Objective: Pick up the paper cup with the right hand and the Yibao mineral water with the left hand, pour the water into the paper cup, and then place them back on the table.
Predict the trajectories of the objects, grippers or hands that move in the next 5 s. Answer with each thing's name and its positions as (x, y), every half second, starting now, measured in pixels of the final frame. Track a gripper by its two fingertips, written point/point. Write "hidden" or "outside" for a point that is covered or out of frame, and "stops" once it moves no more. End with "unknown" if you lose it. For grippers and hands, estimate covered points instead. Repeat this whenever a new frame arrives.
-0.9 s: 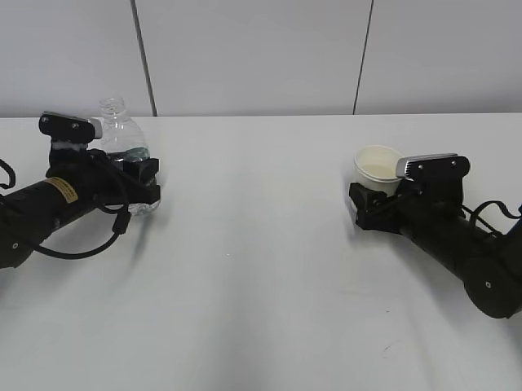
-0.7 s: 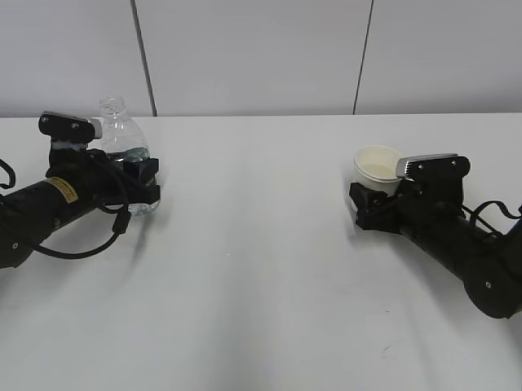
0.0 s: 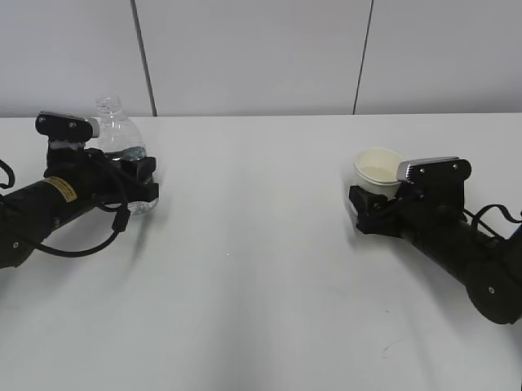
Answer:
robot's left gripper: (134, 160)/(152, 164) (134, 160)/(151, 164) (134, 160)/(151, 164) (133, 159)/(151, 164) (133, 159)/(151, 163) (133, 159)/(151, 163) (137, 160)/(155, 165) (133, 160)/(159, 167) (129, 161)/(160, 169) (118, 127)/(151, 136) (101, 97)/(137, 106)
robot's right gripper: (357, 194)/(392, 189) (357, 194)/(391, 189) (354, 202)/(391, 196) (361, 213)/(400, 207) (367, 216)/(407, 210) (383, 212)/(423, 205) (394, 186)/(435, 179) (394, 186)/(435, 179) (393, 183)/(434, 175) (400, 157)/(443, 148) (393, 128)/(435, 121)

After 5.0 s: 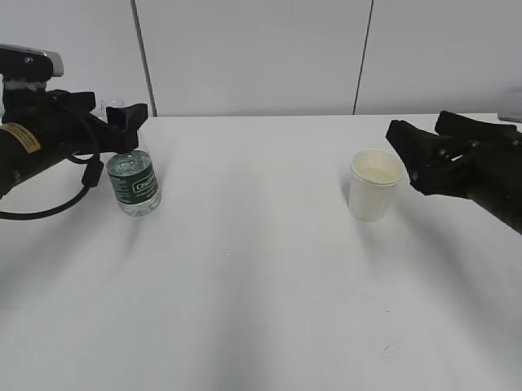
robot's left gripper: (103, 100)/(139, 109) (81, 74)/(118, 81) (58, 32)/(98, 35) (11, 8)/(54, 10) outside/(22, 63) outside/(7, 60) outside outside stops
robot's right gripper: (394, 131)/(437, 124) (387, 81)/(430, 78) (407, 20)/(455, 18) (460, 29)/(514, 31) (469, 66)/outside (485, 73)/outside outside outside outside stops

